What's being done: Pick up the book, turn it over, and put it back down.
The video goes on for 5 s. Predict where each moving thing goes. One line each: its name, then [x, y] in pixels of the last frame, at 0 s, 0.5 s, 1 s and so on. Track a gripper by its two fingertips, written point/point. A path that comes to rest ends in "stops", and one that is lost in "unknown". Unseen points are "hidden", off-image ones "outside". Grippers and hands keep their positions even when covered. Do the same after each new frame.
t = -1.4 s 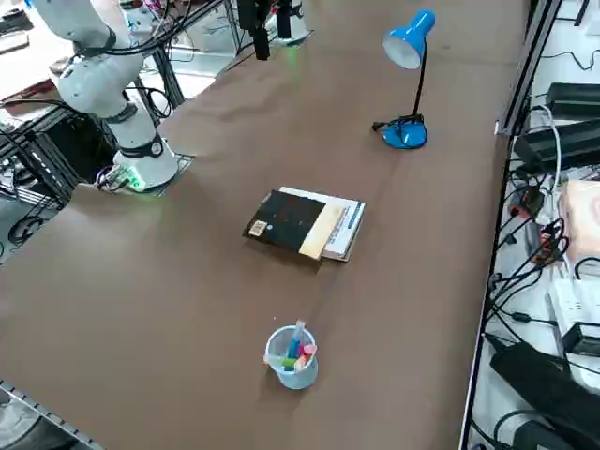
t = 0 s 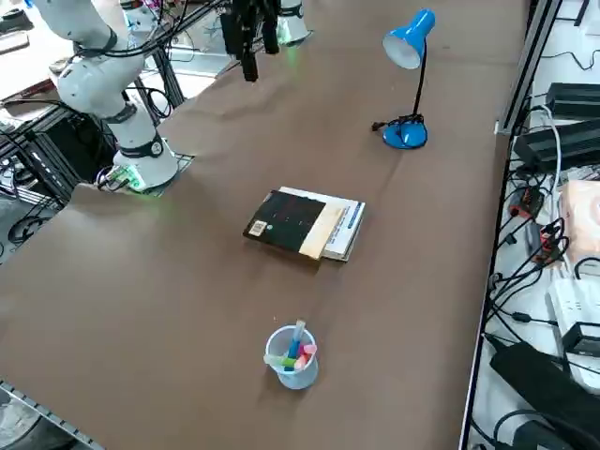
gripper: [251, 82]/[273, 55] [248, 153]/[263, 111] [238, 238]/[242, 193] [240, 256]/[241, 213] [247, 261]/[242, 222] [259, 263]/[256, 229] [259, 264]/[263, 235] [269, 259]/[273, 233] [280, 248]/[281, 222] stops

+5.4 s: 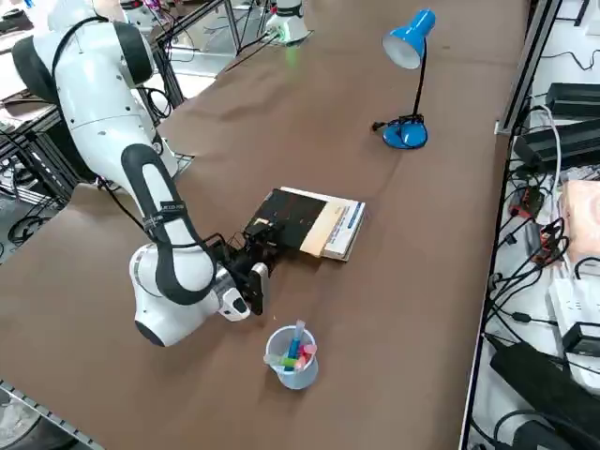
black book with tan band: [294, 221] [295, 220] [296, 218] [296, 217] [291, 219] [284, 217] [274, 211] [264, 205] [272, 187] [282, 172] [281, 174]
gripper: [283, 245]/[283, 224] [284, 243]/[283, 225] [284, 240]/[284, 228] [284, 236]/[284, 233] [284, 229]/[283, 225] [272, 221]/[272, 217] [259, 196]/[260, 191] [258, 188]/[259, 183] [273, 165]/[274, 161] [284, 149]/[286, 146] [289, 149]/[290, 148]

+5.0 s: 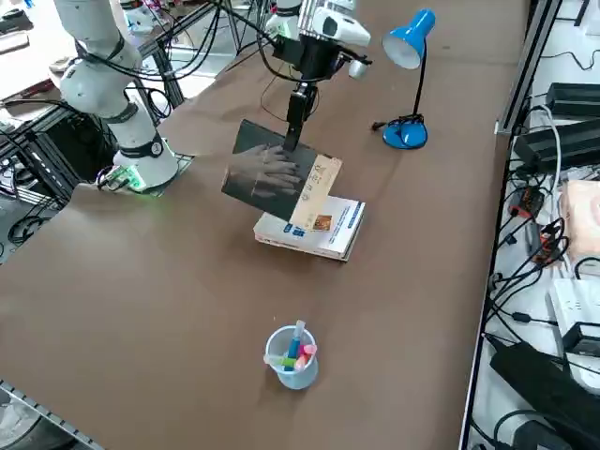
black book with tan band: [281, 174] [286, 178] [292, 181] [295, 185] [295, 188] [294, 191] [293, 194] [296, 196] [301, 197] [306, 198] [309, 200]
gripper: [289, 149]/[290, 148] [295, 150]/[296, 151] [301, 149]/[302, 151] [303, 152]/[304, 154] [306, 156]/[307, 158] [305, 160]/[306, 162] [301, 166]/[303, 169] [304, 163]/[305, 165] [311, 167]/[311, 170] [315, 169]/[315, 171] [317, 172]/[318, 174]

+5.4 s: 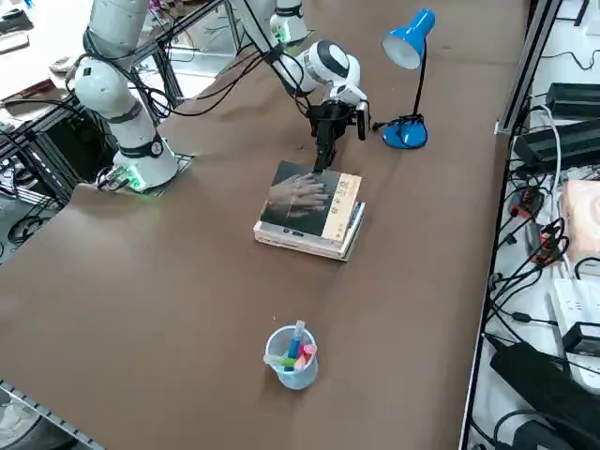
black book with tan band: [311, 202] [309, 205] [307, 208] [307, 209] [309, 209] [310, 213] stops
gripper: [318, 174]/[319, 176] [316, 178]/[317, 180] [315, 182]/[315, 184] [315, 181]/[315, 184] [316, 175]/[318, 185] [319, 164]/[323, 183] [318, 166]/[323, 185] [322, 154]/[327, 173] [319, 127]/[324, 140] [311, 118]/[319, 118] [300, 114]/[311, 100]

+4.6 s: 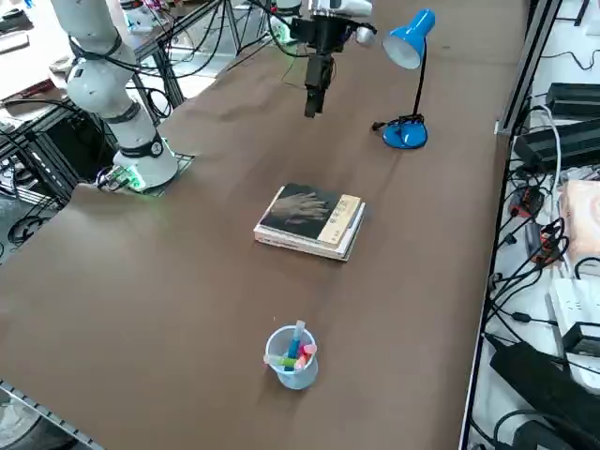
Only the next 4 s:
gripper: [309, 117]/[317, 113] [298, 112]/[309, 97] [282, 107]/[297, 87] [266, 95]/[285, 72] [258, 84]/[278, 61] [256, 80]/[277, 57] stops

